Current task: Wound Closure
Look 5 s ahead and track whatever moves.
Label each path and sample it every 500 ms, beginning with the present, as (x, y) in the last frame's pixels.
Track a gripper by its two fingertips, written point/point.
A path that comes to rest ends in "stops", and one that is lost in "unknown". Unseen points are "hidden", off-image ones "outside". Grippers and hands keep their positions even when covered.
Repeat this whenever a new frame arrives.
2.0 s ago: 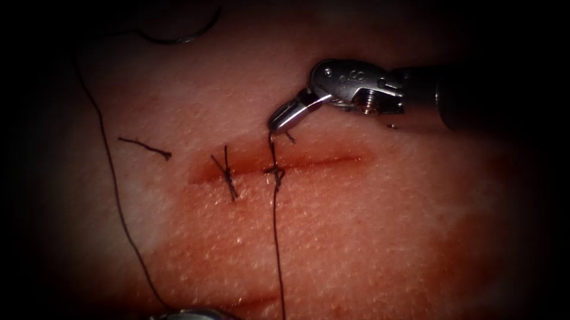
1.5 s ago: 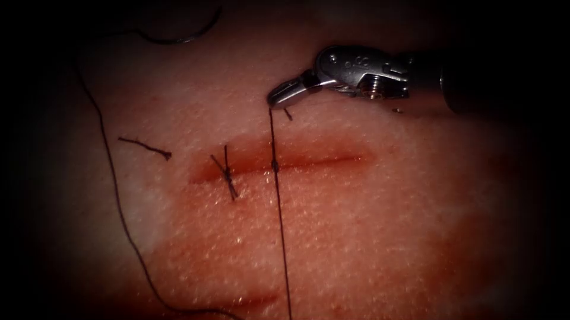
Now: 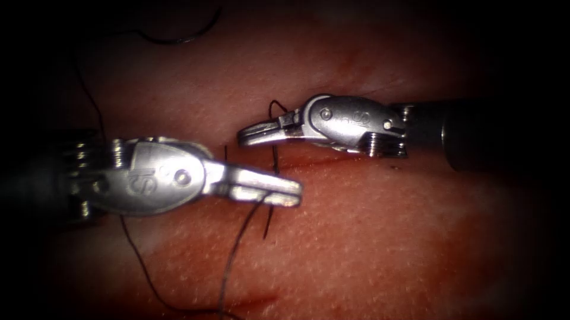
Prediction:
long black suture thread: (178, 196) (178, 186) (176, 184) (175, 184) (175, 188) stops
left gripper: (301, 188)/(298, 202) (290, 118)/(288, 131) (266, 111)/(265, 121) (257, 120)/(256, 129) (271, 156)/(269, 166) (286, 166)/(284, 176) (291, 165)/(289, 174) (284, 172)/(283, 182) (280, 176)/(278, 186) (278, 179)/(277, 188) (273, 177)/(272, 187)
right gripper: (239, 135)/(240, 144) (220, 171)/(223, 180) (227, 162)/(228, 172) (239, 145)/(235, 157) (257, 115)/(247, 131) (274, 106)/(261, 118) (270, 109)/(260, 115) (248, 105)/(246, 109) (254, 105)/(232, 117) (261, 92)/(240, 106) (254, 113)/(250, 118)

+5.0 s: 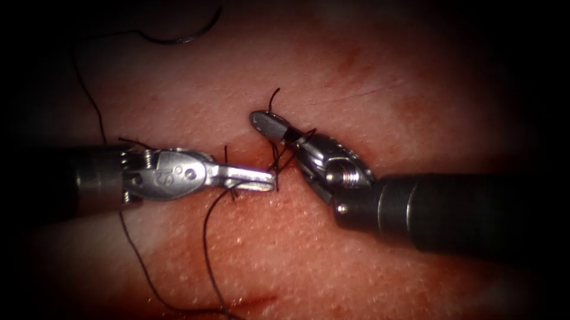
long black suture thread: (176, 191) (174, 187) (186, 174) (188, 166) (185, 164) (185, 165) (186, 168) (188, 173) (183, 176) stops
short curved thread tail: (272, 107) (279, 115) (277, 156) (273, 182) (265, 194) (261, 203) (271, 213) (288, 225) stops
left gripper: (273, 177)/(272, 187) (259, 142)/(257, 152) (251, 56)/(250, 64) (244, 9)/(244, 16) (243, 0)/(243, 6) (246, 1)/(246, 7) (243, 11)/(243, 19) (238, 28)/(238, 36) (241, 34)/(241, 45) stops
right gripper: (254, 113)/(250, 118) (262, 124)/(258, 131) (271, 155)/(267, 163) (272, 180)/(268, 189) (260, 195)/(257, 204) (254, 205)/(251, 214) (272, 216)/(266, 242) (303, 228)/(290, 280) (344, 161)/(325, 213) (305, 136)/(284, 186) (247, 123)/(224, 168)

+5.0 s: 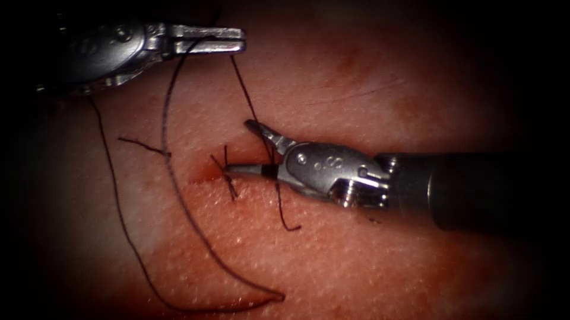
long black suture thread: (181, 176) (180, 179) (185, 187) (212, 195) (240, 203) (245, 205) stops
short curved thread tail: (286, 221) (286, 221) (288, 219) (289, 219) (289, 219) (289, 219) (289, 219) (289, 219) (289, 219) (289, 220) (279, 199)
left gripper: (245, 34)/(245, 46) (248, 45)/(248, 58) (268, 82)/(267, 98) (354, 173)/(347, 196) (441, 264)/(427, 294) (414, 256)/(406, 292) (359, 223)/(359, 266) (305, 191)/(312, 239) (305, 203)/(309, 238) (316, 220)/(316, 228) (289, 194)/(289, 202)
right gripper: (247, 123)/(224, 168) (233, 125)/(216, 162) (250, 132)/(246, 140) (351, 99)/(346, 114) (452, 65)/(447, 87) (444, 78)/(435, 110) (408, 102)/(396, 146) (373, 125)/(357, 181) (372, 127)/(356, 182) (370, 130)/(355, 185) (334, 164)/(325, 218)

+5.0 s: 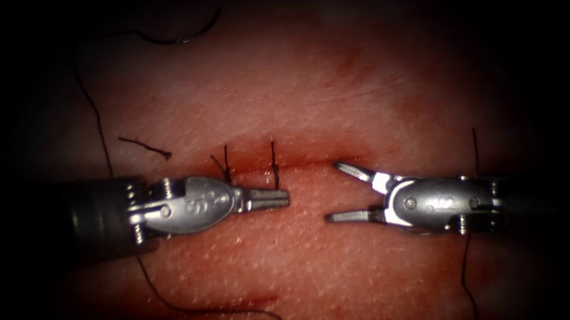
short curved thread tail: (279, 199) (278, 203) (278, 206) (277, 210) (276, 215) (260, 235) (228, 228) (187, 194) (169, 178) (166, 173) (166, 173)
left gripper: (289, 194)/(289, 202) (292, 199)/(292, 207) (296, 203)/(296, 211) (300, 208)/(300, 216) (301, 216)/(301, 225) (289, 239)/(289, 248) (254, 234)/(254, 242) (210, 203)/(210, 210) (184, 158)/(192, 208) (176, 100)/(192, 178) (213, 6)/(228, 39)
right gripper: (334, 164)/(325, 218) (301, 164)/(295, 214) (267, 164)/(265, 209) (234, 164)/(235, 205) (232, 174)/(229, 192) (289, 150)/(281, 203) (388, 130)/(376, 184) (379, 139)/(368, 191) (376, 143)/(364, 195) (377, 146)/(365, 197) (383, 151)/(369, 202)

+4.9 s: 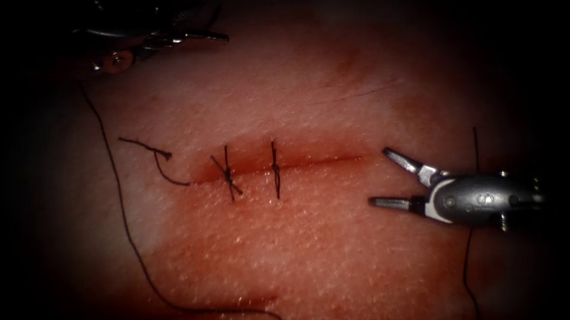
curved suture needle: (184, 34) (184, 33) (188, 30) (212, 48) (250, 78) (268, 104) (274, 127) (279, 149) (283, 158) stops
long black suture thread: (245, 206) (245, 206) (250, 205) (253, 199) (254, 190) (257, 186) (263, 184) (269, 182) stops
knotted thread scrap: (146, 148) (146, 148) (171, 137) (188, 131) (188, 131) hidden hidden hidden hidden hidden hidden
left gripper: (212, 4)/(228, 38) (215, 11)/(228, 43) (216, 23)/(222, 39) (242, 53)/(242, 62) (286, 93)/(284, 105) (304, 128)/(301, 141) (306, 158)/(302, 172) (308, 188)/(302, 204) (312, 197)/(306, 213) (313, 203)/(307, 218) (313, 203)/(307, 218)
right gripper: (384, 150)/(370, 202) (381, 154)/(367, 205) (380, 158)/(366, 208) (387, 155)/(373, 206) (400, 149)/(385, 201) (384, 141)/(378, 184) (350, 131)/(357, 159) (315, 121)/(336, 134) (271, 120)/(289, 132) (261, 124)/(279, 136) (246, 138)/(265, 152)

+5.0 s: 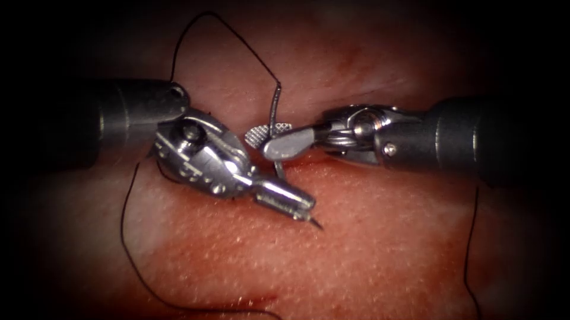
curved suture needle: (284, 162) (280, 160) (301, 129) (303, 114) (303, 110) (312, 115) (321, 123) (320, 129) (329, 130) (342, 132) (337, 140)
long black suture thread: (271, 184) (269, 186) (288, 178) (292, 176) (296, 174) (296, 175) (299, 176) (299, 176) (300, 177) (303, 179) (302, 182)
left gripper: (313, 203)/(307, 218) (316, 162)/(284, 238) (325, 121)/(317, 214) (324, 155)/(323, 173) (317, 155)/(316, 170) (330, 159)/(329, 174) (340, 165)/(338, 180) (341, 172)/(338, 186) (339, 167)/(336, 204) (344, 170)/(341, 231) (369, 222)/(364, 247)
right gripper: (246, 138)/(265, 152) (251, 142)/(255, 146) (281, 109)/(282, 113) (286, 98)/(287, 102) (287, 94)/(289, 101) (286, 99)/(288, 106) (289, 103)/(291, 111) (285, 111)/(287, 116) (294, 106)/(296, 113) (312, 94)/(313, 106) (310, 95)/(309, 110)

